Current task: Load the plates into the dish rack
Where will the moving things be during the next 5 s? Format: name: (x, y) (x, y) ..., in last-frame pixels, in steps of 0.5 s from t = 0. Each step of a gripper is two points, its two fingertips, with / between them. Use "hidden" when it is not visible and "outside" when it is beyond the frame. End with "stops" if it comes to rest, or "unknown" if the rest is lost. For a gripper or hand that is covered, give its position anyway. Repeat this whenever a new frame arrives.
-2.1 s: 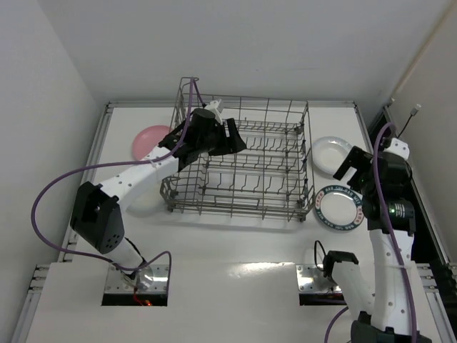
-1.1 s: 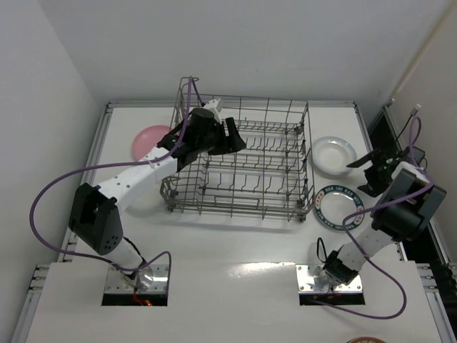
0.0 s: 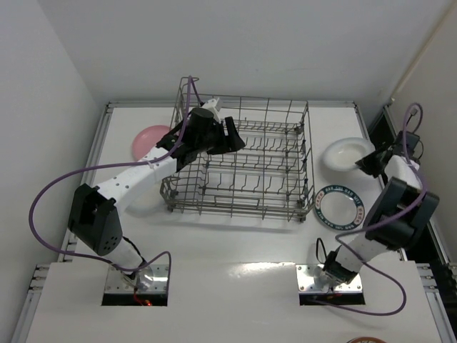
white deep plate: (348, 154) (354, 120) (301, 127) hidden hidden (289, 172) stops
plate with green lettered rim: (339, 207) (339, 207) (339, 207) (339, 207) (339, 207) (339, 207) (339, 207) (339, 207) (339, 207) (339, 207) (334, 192)
robot's right gripper: (358, 163)/(358, 163) (363, 124)/(364, 124) (315, 133)/(316, 133) (309, 152)/(310, 152) (301, 167)/(302, 168) (293, 174)/(301, 175) (325, 162)/(349, 175) (335, 175)/(361, 190) (350, 196)/(363, 219) (342, 210)/(345, 234) (338, 213)/(338, 214)

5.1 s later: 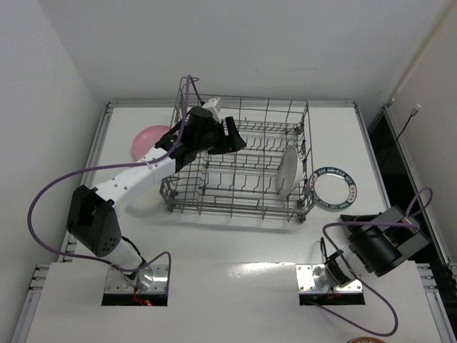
plate with green lettered rim: (333, 189) (333, 189) (333, 189) (332, 188) (332, 183) (346, 166) (359, 145) (346, 139) (323, 121) (303, 139) (287, 155)
robot's right gripper: (340, 213)/(340, 213) (349, 201)/(350, 210) (340, 205)/(339, 217) (347, 197)/(345, 208) (342, 195)/(342, 195) (352, 186)/(352, 186) (379, 160)/(379, 160) (366, 160)/(366, 160) (349, 132)/(349, 132) (307, 146)/(307, 146) (301, 151)/(301, 151)

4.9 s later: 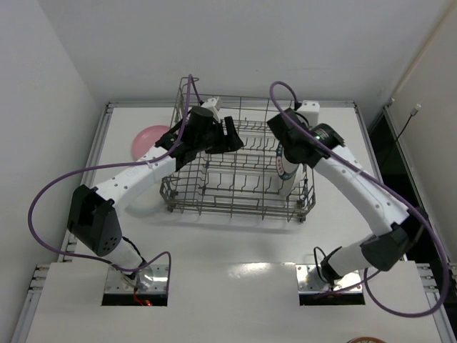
plate with green lettered rim: (288, 153) (281, 164) (277, 171) stops
pink plate: (155, 145) (155, 145) (155, 145) (155, 145) (155, 145) (155, 145) (154, 145) (147, 149) (134, 150) stops
robot's left gripper: (228, 145)/(242, 144) (228, 145)/(242, 144) (220, 142)/(235, 140) (148, 119)/(172, 106) (140, 135)/(163, 125) (125, 153)/(147, 147) (123, 165)/(142, 159) (116, 166)/(125, 163) (113, 166)/(126, 159) (139, 126)/(161, 121) (140, 143)/(161, 141)
robot's right gripper: (303, 151)/(303, 151) (288, 156)/(288, 156) (269, 150)/(287, 151) (255, 144)/(277, 143) (272, 143)/(296, 140) (279, 147)/(305, 144) (281, 149)/(306, 146) (284, 149)/(308, 146) (287, 149)/(312, 147) (289, 149)/(313, 147) (292, 150)/(316, 148)

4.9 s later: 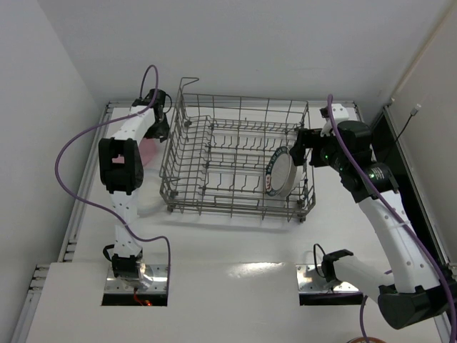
pink plate: (131, 150) (133, 149) (129, 150) (129, 118) (194, 78) (257, 115) (273, 138) (269, 153) (265, 167) stops
robot's left gripper: (140, 143)/(160, 141) (145, 150)/(160, 149) (150, 149)/(150, 149) (145, 102)/(145, 102) (188, 67)/(188, 67) (277, 113)/(277, 113) (275, 144)/(275, 144) (273, 151)/(273, 151) (271, 160)/(276, 159) (259, 98)/(280, 101) (138, 142)/(165, 130)
robot's right gripper: (292, 149)/(316, 147) (294, 150)/(318, 149) (294, 150)/(318, 148) (293, 148)/(316, 146) (295, 149)/(319, 146) (307, 145)/(334, 145) (314, 143)/(343, 145) stops

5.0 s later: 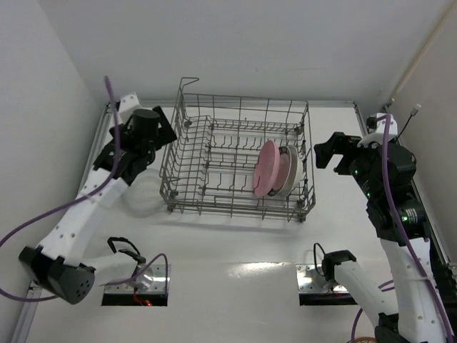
white deep plate: (289, 172) (287, 174) (286, 176) (296, 175) (309, 174) stops
plate with green lettered rim: (279, 171) (276, 174) (276, 175) (288, 174) (303, 173) stops
pink plate: (266, 169) (264, 171) (263, 172) (275, 171) (291, 170) stops
grey wire dish rack: (239, 158) (237, 159) (236, 160) (248, 160) (263, 161) stops
robot's left gripper: (138, 142)/(165, 130) (145, 164)/(169, 152) (162, 158)/(184, 149) (184, 159)/(193, 155) (194, 161)/(215, 154) (181, 120)/(208, 116) (139, 150)/(165, 139) (148, 180)/(172, 172) (154, 194)/(176, 188) (159, 190)/(164, 189) (168, 179)/(172, 178)

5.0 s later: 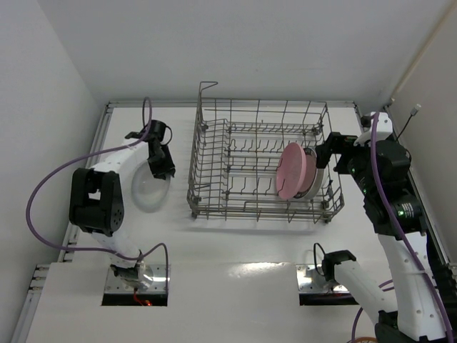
pale white scalloped plate: (151, 186) (172, 164) (173, 157) (179, 107) (234, 129) (266, 154) (285, 151) (279, 161) (276, 170) stops
robot's left gripper: (169, 178)/(173, 176) (172, 156)/(172, 155) (168, 148)/(168, 148) (160, 86)/(160, 86) (246, 114)/(246, 114) (268, 137)/(268, 137) (282, 132)/(282, 132) (276, 139)/(276, 139) (277, 141)/(279, 140) (267, 133)/(286, 132) (155, 113)/(184, 102)

